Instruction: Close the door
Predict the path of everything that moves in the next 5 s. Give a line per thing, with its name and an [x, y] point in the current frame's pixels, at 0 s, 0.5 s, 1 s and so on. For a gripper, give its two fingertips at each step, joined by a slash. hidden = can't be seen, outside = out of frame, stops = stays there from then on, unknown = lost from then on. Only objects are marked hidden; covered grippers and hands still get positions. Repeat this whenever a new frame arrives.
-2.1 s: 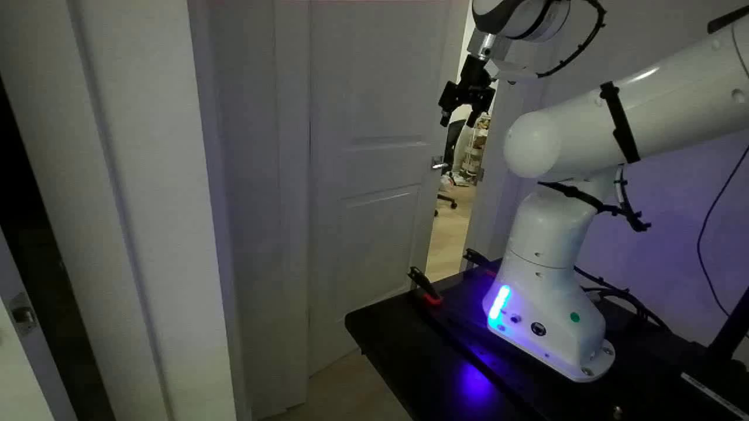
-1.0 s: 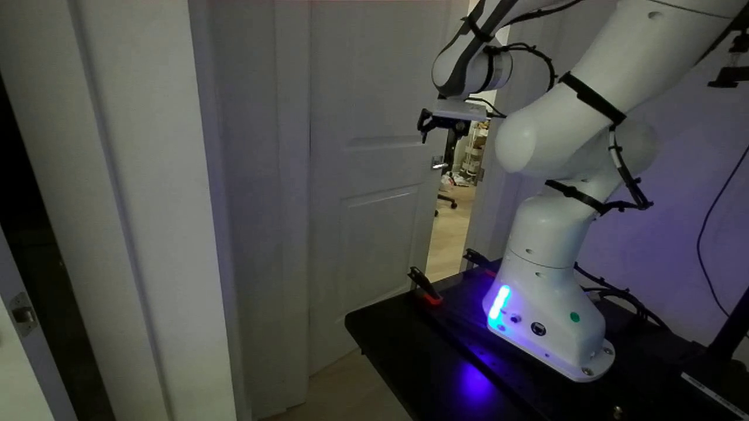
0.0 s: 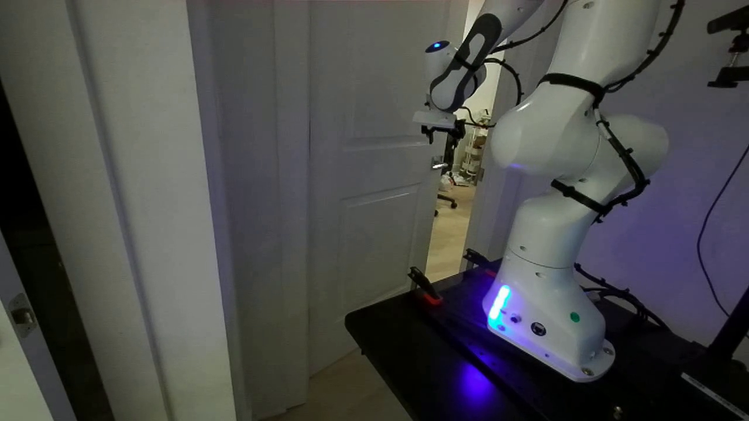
gripper: [455, 146]/[432, 143] [448, 151]/[428, 148] [441, 159]/[424, 155] [441, 165]/[426, 161] [443, 164]/[429, 160] [447, 168]/[433, 164] [451, 176]/[437, 172] [452, 176]/[439, 173] [452, 176]/[440, 173] [449, 176]/[444, 175] [446, 176]/[446, 176]

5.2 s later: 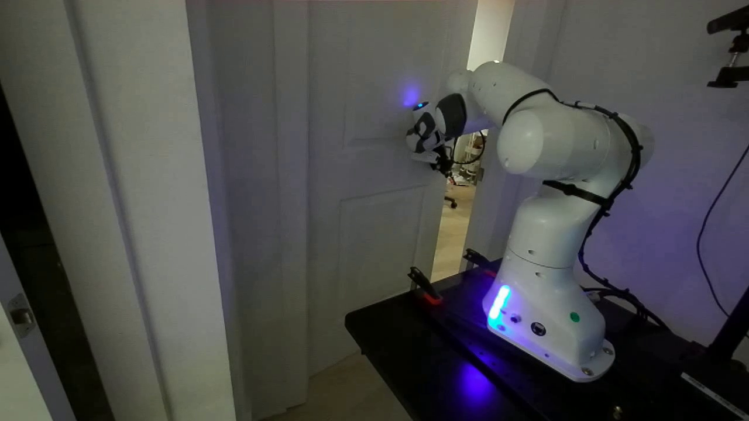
white panel door: [380, 164] [384, 166] [391, 168] [394, 170] stops
gripper: [447, 177]/[447, 177] [453, 180]/[453, 180] [465, 185]/[465, 185] [474, 190]/[473, 190] [475, 190]/[473, 189] [481, 187]/[470, 186] [486, 180]/[470, 178] [491, 174]/[475, 172] [488, 163]/[469, 162] [486, 151]/[464, 153] [484, 148]/[461, 151]

